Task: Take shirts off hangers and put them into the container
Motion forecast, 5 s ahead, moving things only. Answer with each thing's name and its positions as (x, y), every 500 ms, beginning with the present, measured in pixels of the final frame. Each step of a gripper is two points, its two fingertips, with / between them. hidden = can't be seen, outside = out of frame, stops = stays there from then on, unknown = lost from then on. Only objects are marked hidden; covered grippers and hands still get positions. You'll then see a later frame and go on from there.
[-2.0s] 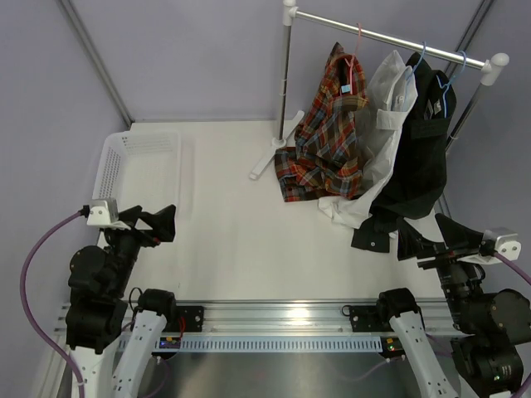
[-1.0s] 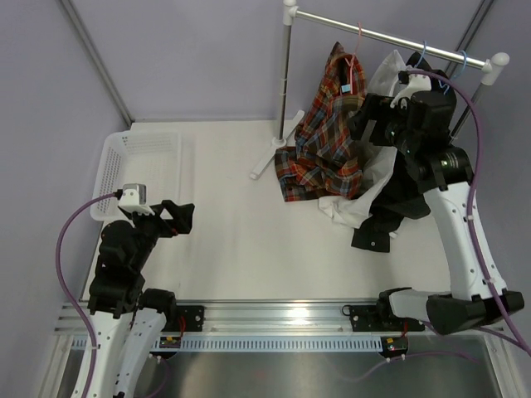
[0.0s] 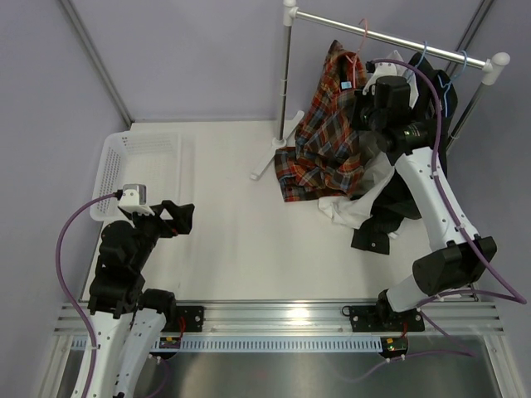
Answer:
red plaid shirt: (327, 138) (331, 133) (317, 150) (269, 168) (264, 183) (259, 197) (261, 199) (261, 199) (259, 204) (257, 209) (256, 209)
pink wire hanger: (353, 80) (362, 73) (320, 94) (255, 108) (246, 125) (238, 141) (240, 143) (240, 144) (233, 154) (226, 164) (222, 166)
robot's left gripper: (164, 205)/(192, 204) (164, 205)/(192, 204) (162, 185)/(191, 184) (157, 118)/(184, 125) (216, 106)/(248, 115) (225, 99)/(253, 106) (232, 112)/(255, 118) (241, 116)/(243, 116) (231, 140)/(233, 141) (220, 139)/(221, 139) (215, 141)/(217, 140)
robot's right gripper: (349, 113)/(349, 113) (363, 116)/(363, 116) (334, 133)/(334, 133) (279, 146)/(279, 146) (263, 157)/(263, 157) (260, 170)/(260, 170) (262, 169)/(262, 169) (262, 171)/(264, 169) (271, 179)/(289, 163) (247, 191)/(265, 186) (233, 184)/(244, 184)

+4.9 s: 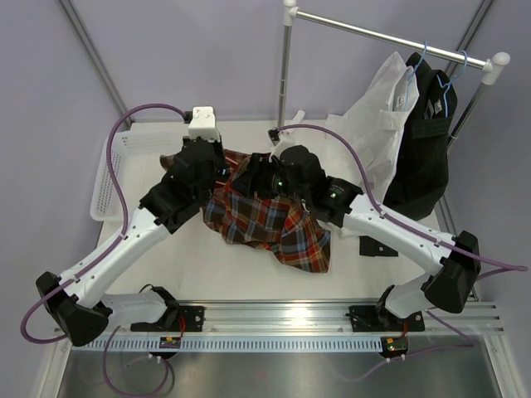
red plaid shirt: (256, 209) (256, 209) (264, 209) (267, 210) (269, 211) (265, 209) (262, 207) (264, 214) (265, 219) stops
pink wire hanger: (222, 166) (223, 167) (236, 166) (239, 166) (234, 163) (235, 161) (236, 158) (261, 159) (265, 159) (242, 169) (237, 178)
robot's left gripper: (216, 140)/(218, 140) (213, 140)/(214, 140) (210, 135)/(212, 135) (221, 136)/(222, 136) (220, 142)/(221, 142) (213, 143)/(214, 143) (216, 136)/(217, 136) (262, 122)/(263, 123) (245, 119)/(246, 119) (220, 136)/(221, 136) (226, 145)/(228, 145)
robot's right gripper: (233, 184)/(247, 184) (256, 180)/(256, 180) (298, 193)/(298, 193) (311, 193)/(311, 193) (318, 192)/(318, 192) (317, 190)/(317, 190) (306, 197)/(306, 197) (291, 204)/(291, 204) (286, 212)/(301, 211) (313, 192)/(338, 184) (286, 199)/(306, 181)

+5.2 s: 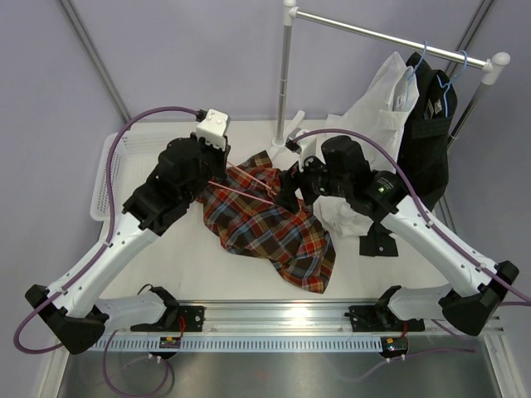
red plaid shirt: (265, 219) (265, 219) (265, 219) (265, 219) (265, 219) (265, 219) (265, 219) (265, 219) (265, 219) (259, 211) (250, 200)
pink wire hanger: (238, 178) (238, 180) (251, 173) (287, 153) (340, 104) (339, 81) (331, 79) (329, 77) (329, 82) stops
robot's left gripper: (229, 146)/(230, 146) (229, 146)/(231, 146) (213, 141)/(245, 153) (183, 151)/(218, 159) (171, 162)/(205, 162) (176, 162)/(210, 164) (186, 164)/(218, 166) (237, 182)/(265, 191) (304, 241)/(328, 261) (300, 248)/(300, 248) (265, 184)/(265, 184)
robot's right gripper: (275, 200)/(291, 183) (267, 197)/(271, 191) (269, 193)/(269, 193) (310, 184)/(310, 184) (360, 135)/(360, 135) (338, 112)/(338, 112) (323, 122)/(336, 122) (335, 128)/(369, 129) (357, 188)/(388, 188) (358, 199)/(389, 199) (354, 200)/(384, 199)

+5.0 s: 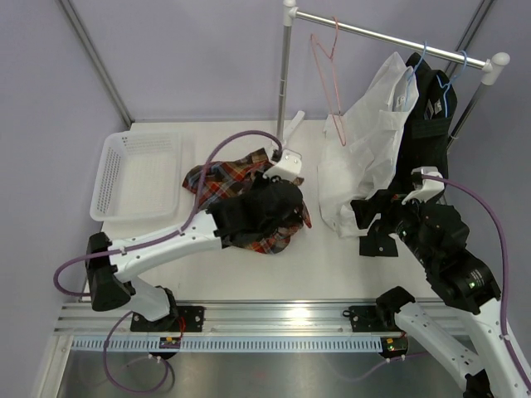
red plaid shirt: (249, 199) (248, 201) (244, 201) (242, 201) (243, 198) (218, 168) (174, 118) (126, 98) (109, 129) (127, 167) (138, 176)
robot's left gripper: (261, 179)/(261, 179) (208, 160)/(208, 160) (226, 194)/(249, 200) (216, 212)/(243, 213) (227, 215)/(243, 213) (233, 207)/(235, 206) (185, 112)/(188, 111) (81, 72)/(85, 70) (99, 118)/(102, 118) (111, 153)/(113, 152) (134, 173)/(136, 172)
robot's right gripper: (353, 200)/(383, 199) (339, 207)/(366, 202) (332, 211)/(358, 206) (328, 216)/(353, 211) (327, 215)/(351, 210) (328, 216)/(352, 210) (330, 213)/(355, 205) (326, 215)/(351, 207) (324, 218)/(348, 209) (323, 223)/(347, 214) (323, 225)/(346, 216)

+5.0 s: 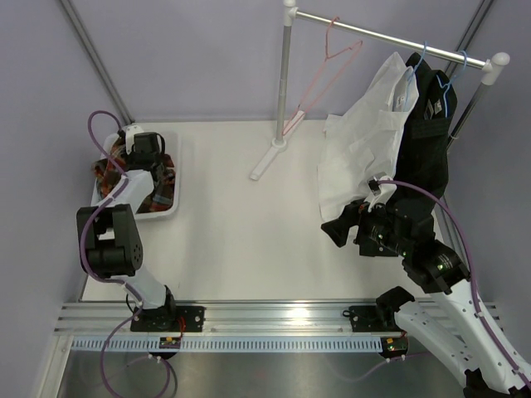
white shirt: (368, 149) (368, 149) (368, 149) (368, 149) (369, 149) (371, 148) (373, 148) (356, 164) (332, 186) (315, 200) (311, 201)
blue wire hanger: (407, 98) (407, 98) (407, 98) (407, 98) (407, 97) (412, 91) (416, 84) (375, 115) (319, 156) (281, 184) (277, 184)
robot's left gripper: (134, 173)/(136, 172) (135, 178)/(158, 169) (119, 143)/(150, 130) (164, 187)/(194, 187) (172, 197)/(202, 200) (171, 196)/(201, 199) (170, 196)/(200, 199) (172, 197)/(202, 199) (204, 166)/(230, 176) (251, 170)/(279, 179) (255, 163)/(272, 167)
robot's right gripper: (323, 225)/(346, 216) (322, 224)/(345, 215) (338, 196)/(366, 190) (372, 122)/(410, 129) (386, 118)/(410, 124) (394, 119)/(396, 119) (411, 105)/(413, 105) (378, 152)/(380, 152) (315, 201)/(316, 200) (284, 207)/(285, 206) (280, 207)/(281, 206)

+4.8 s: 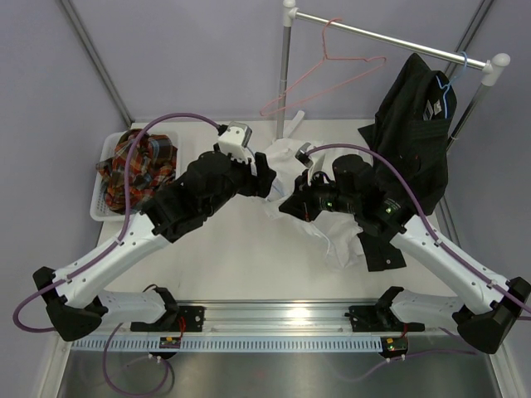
white shirt: (312, 201) (308, 201) (305, 202) (303, 204) (302, 204) (304, 203) (308, 200) (293, 201) (281, 203) (286, 208) (288, 207)
blue wire hanger: (278, 184) (275, 183) (276, 182) (277, 181) (278, 180) (277, 180) (276, 181) (257, 177) (249, 174) (257, 181) (258, 179)
robot's left gripper: (251, 166)/(275, 172) (265, 162)/(266, 162) (261, 158)/(263, 159) (271, 156)/(272, 156) (274, 156)/(275, 156) (273, 156)/(274, 156) (257, 150)/(259, 151) (246, 150)/(247, 150) (216, 144)/(217, 143) (229, 152)/(230, 152) (228, 153)/(229, 153)
robot's right gripper: (281, 207)/(282, 206) (281, 206)/(282, 205) (282, 211)/(296, 197) (295, 199)/(312, 195) (291, 194)/(305, 192) (299, 192)/(299, 192) (315, 193)/(315, 193) (328, 205)/(328, 205) (328, 222)/(328, 222) (288, 210)/(301, 207) (269, 201)/(282, 203)

